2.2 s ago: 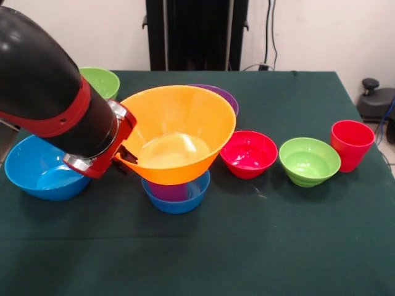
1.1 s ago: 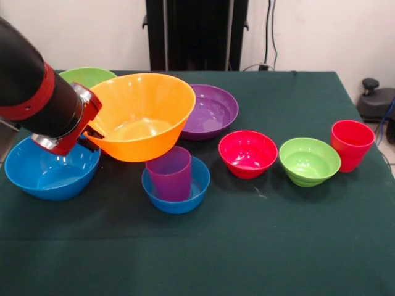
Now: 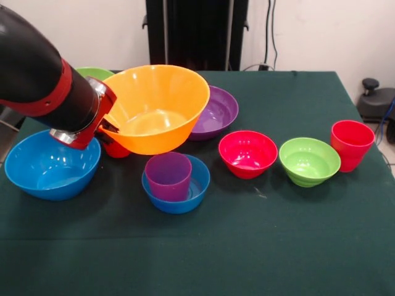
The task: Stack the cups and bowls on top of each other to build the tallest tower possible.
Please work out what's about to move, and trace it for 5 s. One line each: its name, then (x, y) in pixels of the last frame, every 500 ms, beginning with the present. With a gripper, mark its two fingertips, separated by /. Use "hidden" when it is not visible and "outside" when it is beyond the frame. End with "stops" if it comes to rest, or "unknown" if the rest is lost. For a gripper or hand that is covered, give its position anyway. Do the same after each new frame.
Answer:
large orange bowl: (153, 108) (162, 108) (166, 108) (163, 109) (163, 120) (177, 125) (178, 124) (172, 120) (171, 121) (174, 128) (180, 131)
gripper: (117, 136)/(117, 136) (126, 138)/(126, 138) (140, 142)/(140, 142) (134, 146)/(134, 146) (127, 152)/(127, 152) (137, 152)/(137, 152) (138, 151)/(138, 151) (139, 152)/(139, 152) (137, 154)/(137, 154) (135, 156)/(135, 156) (138, 159)/(138, 159)

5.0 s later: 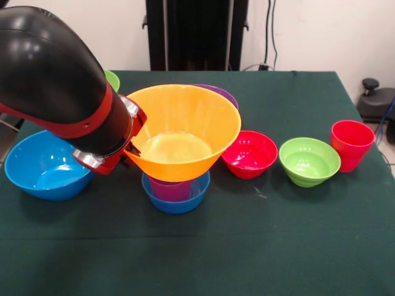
large orange bowl: (180, 131) (176, 130) (172, 129) (171, 128) (171, 127) (171, 124) (164, 118) (165, 119) (169, 120) (183, 124) (200, 122)
purple cup: (170, 177) (171, 177) (174, 177) (173, 177) (173, 177) (175, 177) (175, 176) (175, 176) (178, 177) (181, 178) (183, 178)
gripper: (138, 159)/(138, 159) (136, 158)/(136, 158) (134, 158)/(134, 158) (132, 156)/(132, 156) (132, 156)/(132, 156) (135, 154)/(135, 154) (139, 157)/(139, 157) (140, 156)/(140, 156) (142, 158)/(142, 158) (152, 160)/(152, 160) (164, 153)/(164, 153)

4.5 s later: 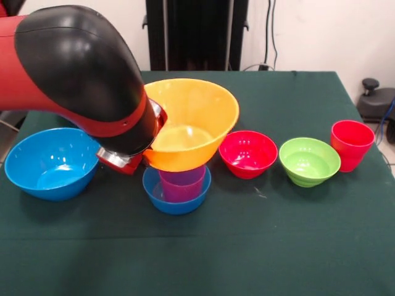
large orange bowl: (183, 124) (200, 122) (201, 123) (193, 128) (182, 129) (167, 121) (159, 118) (159, 117) (168, 119) (202, 126) (215, 119)
gripper: (153, 159)/(153, 159) (165, 152)/(165, 152) (162, 154)/(162, 154) (148, 157)/(148, 157) (139, 157)/(139, 157) (138, 160)/(138, 160) (136, 159)/(136, 159) (137, 159)/(137, 159) (141, 158)/(141, 158) (160, 156)/(160, 156) (173, 146)/(173, 146)

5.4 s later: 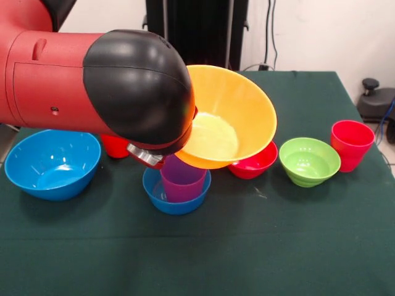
large orange bowl: (216, 116) (212, 117) (199, 121) (187, 122) (177, 121) (175, 119) (176, 118) (178, 117) (183, 118) (195, 120) (204, 125)
gripper: (172, 144)/(172, 144) (169, 144)/(169, 144) (157, 147)/(157, 147) (142, 148)/(142, 148) (131, 146)/(131, 146) (135, 148)/(135, 148) (140, 150)/(140, 150) (142, 149)/(142, 149) (146, 149)/(146, 149) (157, 151)/(157, 151) (164, 157)/(164, 157)

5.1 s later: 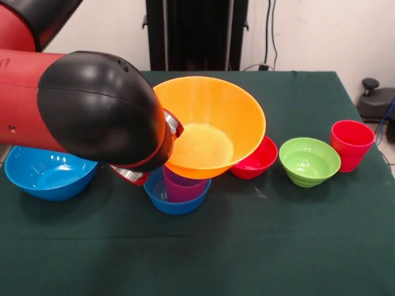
large orange bowl: (206, 126) (198, 127) (194, 128) (186, 129) (175, 127) (157, 128) (150, 128) (150, 128) (152, 127) (174, 115) (164, 117)
purple cup: (185, 178) (183, 178) (183, 178) (183, 178) (181, 177) (178, 173) (177, 172) (178, 172) (180, 171) (189, 176) (189, 176)
gripper: (164, 158)/(164, 158) (161, 163)/(161, 163) (158, 165)/(158, 165) (148, 166)/(148, 166) (141, 155)/(139, 157) (149, 143)/(135, 164) (154, 144)/(140, 166) (153, 144)/(139, 165) (150, 145)/(139, 163) (147, 156)/(147, 156) (147, 160)/(147, 160)

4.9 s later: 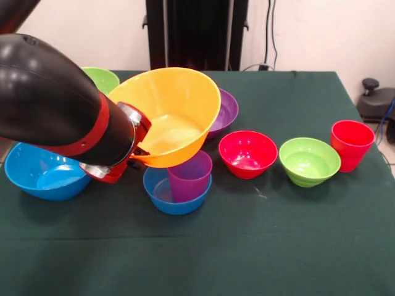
large orange bowl: (164, 117) (164, 117) (172, 113) (182, 110) (214, 115) (223, 127) (218, 130) (209, 129) (199, 129) (187, 126) (187, 119)
gripper: (149, 161)/(149, 161) (145, 158)/(145, 158) (149, 151)/(149, 151) (159, 149)/(159, 149) (181, 151)/(181, 151) (187, 160)/(187, 160) (178, 164)/(178, 164) (167, 161)/(167, 161) (160, 159)/(160, 159) (148, 160)/(148, 160) (148, 154)/(148, 154)

